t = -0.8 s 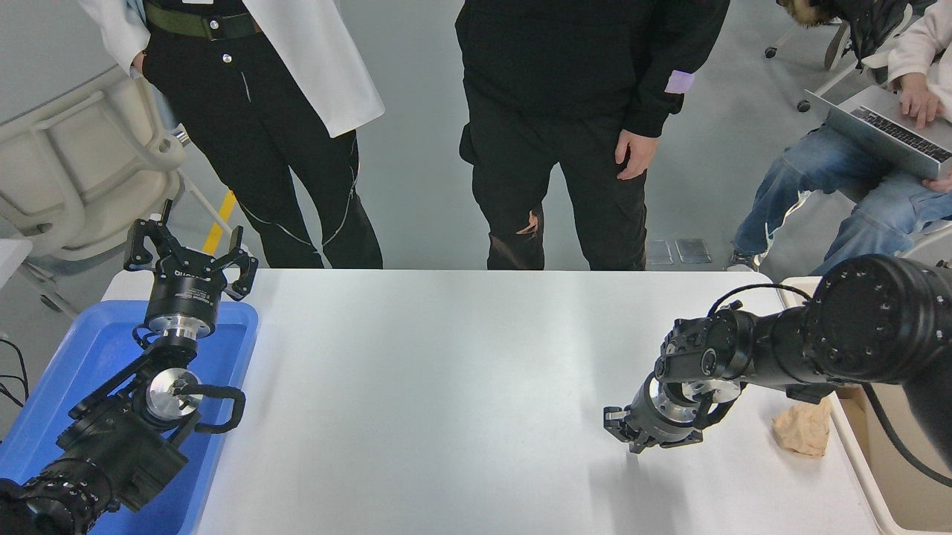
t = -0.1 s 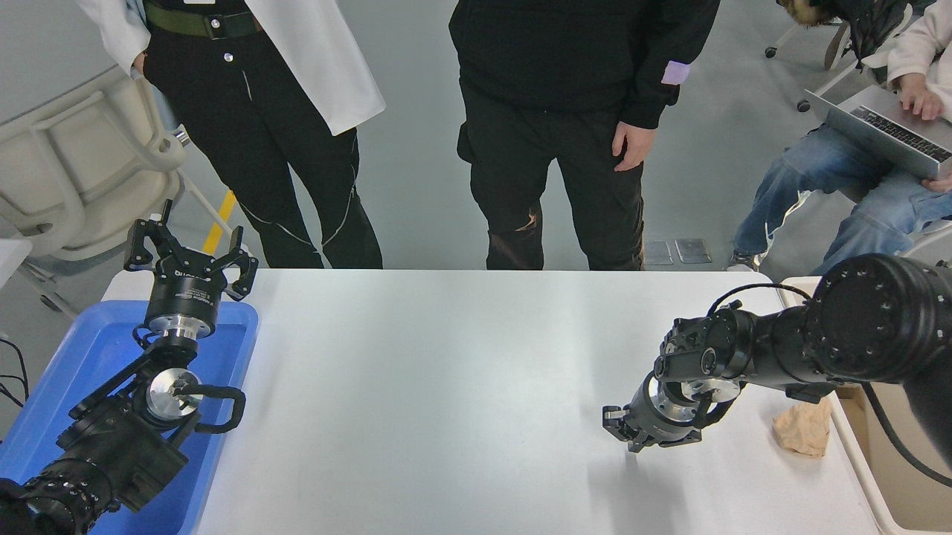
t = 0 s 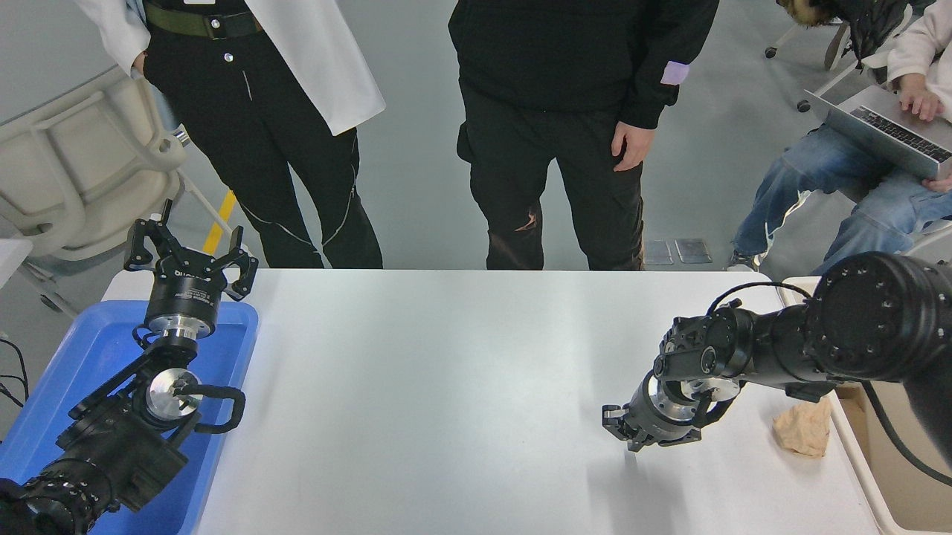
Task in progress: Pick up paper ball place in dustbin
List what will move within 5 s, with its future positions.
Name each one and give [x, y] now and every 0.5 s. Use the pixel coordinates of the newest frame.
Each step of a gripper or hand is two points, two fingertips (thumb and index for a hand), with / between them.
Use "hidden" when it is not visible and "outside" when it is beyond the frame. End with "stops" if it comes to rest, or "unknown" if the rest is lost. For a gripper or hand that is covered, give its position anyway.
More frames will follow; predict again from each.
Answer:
crumpled brown paper ball: [803, 429] [803, 429] [803, 429] [803, 429] [803, 429] [803, 429] [803, 429] [803, 429] [803, 431] [806, 425] [812, 361]
white-coated person's hand: [146, 56]/[146, 74] [146, 56]/[146, 73] [143, 54]/[143, 72] [140, 36]/[139, 56] [220, 1]/[217, 13] outside outside [59, 1]/[58, 9] outside outside outside
robot's right gripper: [638, 444]/[638, 444] [633, 442]/[634, 442] [616, 359]/[683, 373] [612, 298]/[693, 305] [648, 262]/[736, 266] [790, 322]/[876, 335] [816, 388]/[890, 412] [792, 416]/[854, 444] [804, 434]/[809, 436] [803, 438]/[803, 438] [809, 370]/[809, 370]

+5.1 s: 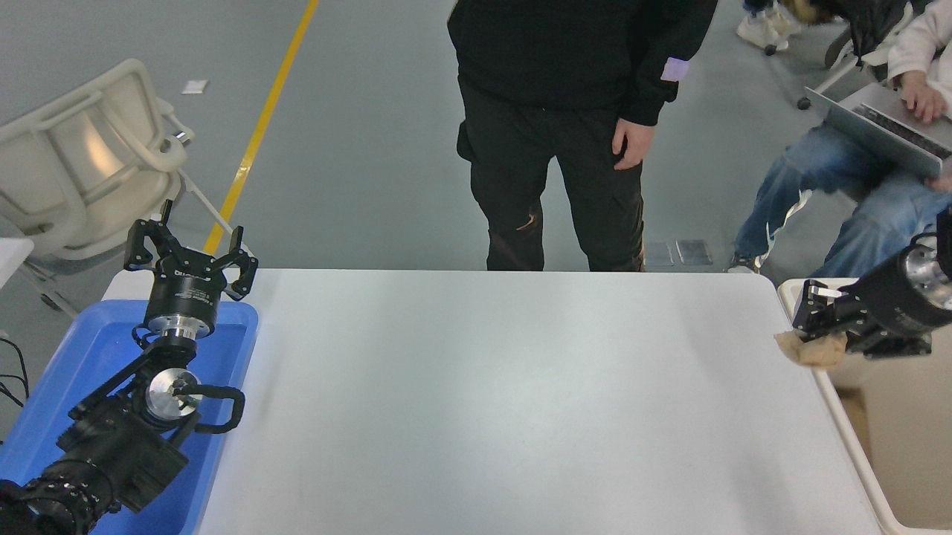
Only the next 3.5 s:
crumpled brown paper ball: [814, 345] [836, 289] [899, 332] [932, 376] [935, 380] [936, 383] hidden hidden
robot's right gripper: [808, 356]/[808, 356] [829, 291]/[829, 291] [889, 321]/[889, 321] [943, 373]/[943, 373] [942, 384]/[942, 384] [927, 372]/outside [919, 372]/outside [876, 323]/[950, 356]

